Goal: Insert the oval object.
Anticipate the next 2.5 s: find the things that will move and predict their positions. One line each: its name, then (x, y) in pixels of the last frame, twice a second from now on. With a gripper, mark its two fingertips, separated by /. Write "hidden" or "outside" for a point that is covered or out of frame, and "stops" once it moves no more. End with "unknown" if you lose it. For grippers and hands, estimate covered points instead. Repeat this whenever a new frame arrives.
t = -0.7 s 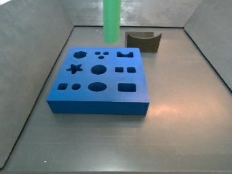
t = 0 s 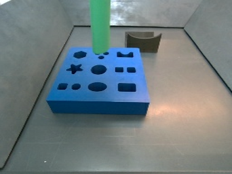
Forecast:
green oval peg: (100, 15) (100, 20) (99, 28) (99, 42) (98, 55) (98, 65)
gripper: outside outside (102, 5)/outside (98, 32)/(94, 23) (97, 40)/(94, 30) (97, 53)/(95, 43)

